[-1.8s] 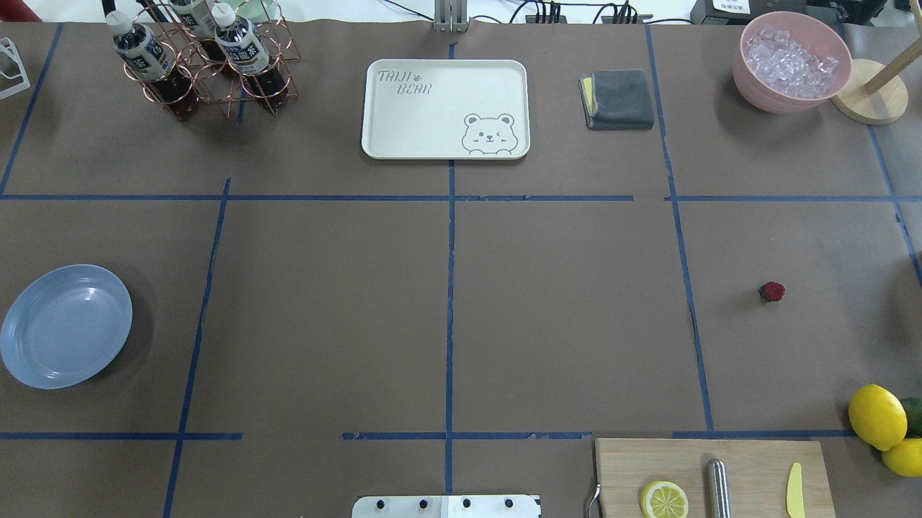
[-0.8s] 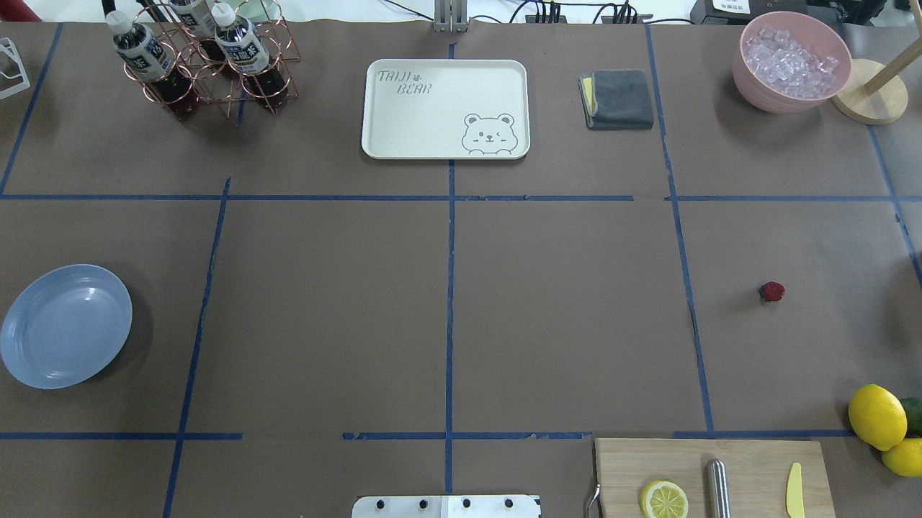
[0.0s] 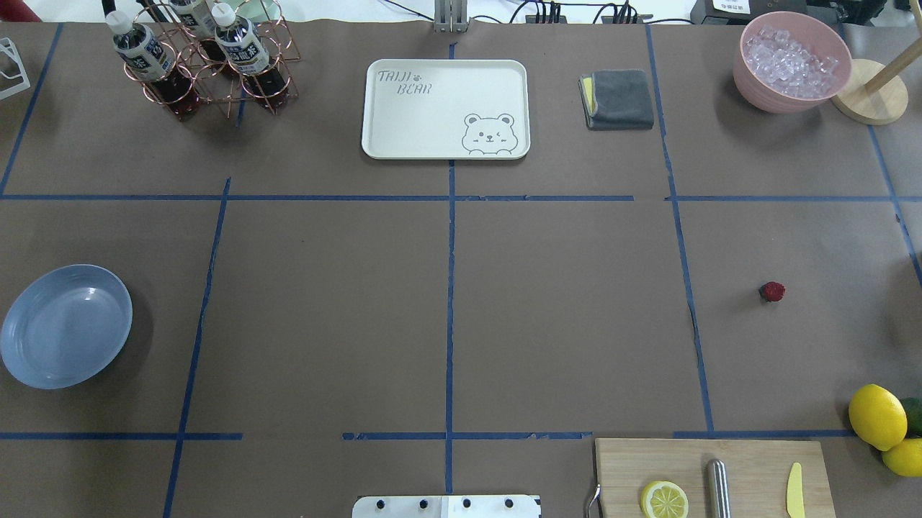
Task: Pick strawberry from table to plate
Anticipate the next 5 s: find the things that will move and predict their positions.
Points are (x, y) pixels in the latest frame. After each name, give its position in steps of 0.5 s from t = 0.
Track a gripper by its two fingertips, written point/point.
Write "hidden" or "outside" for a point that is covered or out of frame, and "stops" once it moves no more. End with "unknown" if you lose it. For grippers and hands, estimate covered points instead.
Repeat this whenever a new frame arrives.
blue plate: (66, 327) (66, 327) (66, 327) (66, 327) (83, 330) (105, 297) (296, 220) (392, 239) (431, 276) (449, 299) (449, 299)
robot's left gripper: outside outside/(3, 290) outside/(27, 313) outside/(22, 320) (11, 327)/(14, 327) (53, 278)/(56, 278) (231, 233)/(234, 232) (358, 281)/(360, 279) (386, 311)/(388, 310) (367, 315)/(396, 299) (317, 282)/(371, 260)
robot's right gripper: outside outside outside outside outside outside outside outside outside outside (891, 205)/outside

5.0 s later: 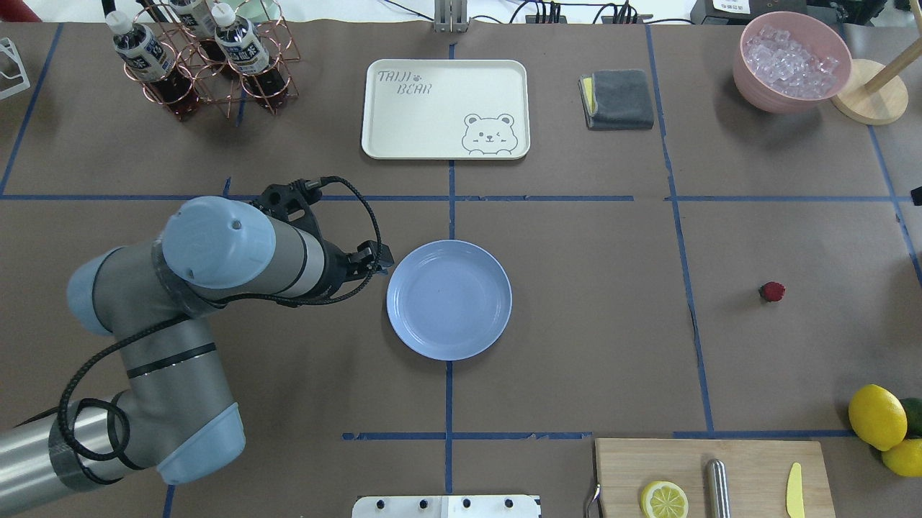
red strawberry: (772, 292) (772, 292) (772, 292) (772, 292) (772, 292) (772, 292) (753, 269) (621, 234) (527, 245) (454, 267) (436, 289)
robot's left gripper: (320, 285)/(373, 263) (255, 224)/(317, 207) (238, 208)/(301, 193) (236, 208)/(300, 192) (235, 209)/(298, 194) (234, 209)/(298, 194) (221, 193)/(285, 178) (153, 153)/(222, 151) (66, 135)/(138, 148) (28, 151)/(97, 168) (21, 165)/(86, 182)
robot's right gripper: (897, 203)/outside (788, 248)/(841, 249) (775, 282)/(826, 281) (749, 284)/(798, 280) (744, 287)/(789, 284) (758, 288)/(776, 287) (743, 267)/(760, 266) (619, 222)/(639, 223) (481, 246)/(501, 248) (420, 273)/(439, 276) (427, 285)/(445, 287)

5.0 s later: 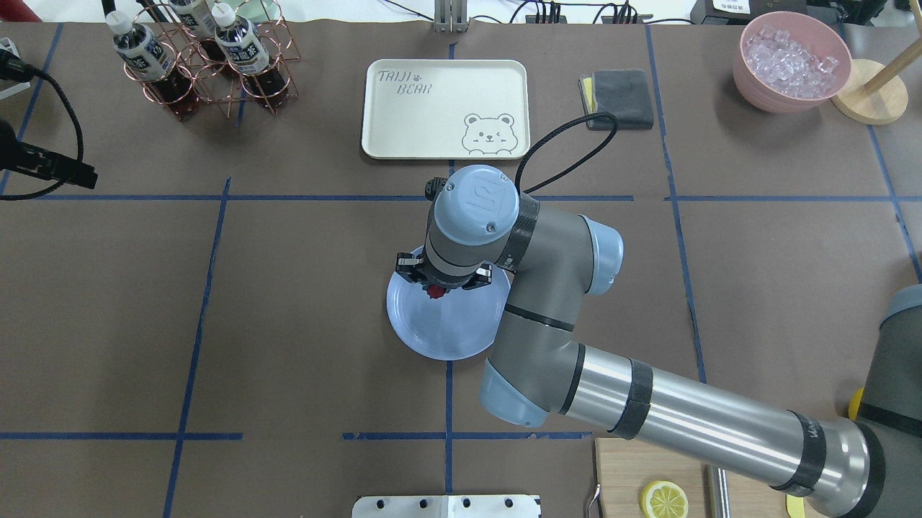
red strawberry: (435, 289) (444, 294) (453, 300) (469, 306) stops
robot's left gripper: (21, 165)/(86, 182) (20, 168)/(85, 184) (19, 169)/(84, 185) (13, 164)/(79, 180) outside/(51, 167) outside outside outside outside outside outside
robot's right gripper: (426, 284)/(445, 286) (433, 289)/(451, 291) (430, 289)/(461, 293) (423, 264)/(477, 272) (477, 218)/(537, 218) (670, 163)/(732, 150) (899, 181)/outside outside outside outside outside

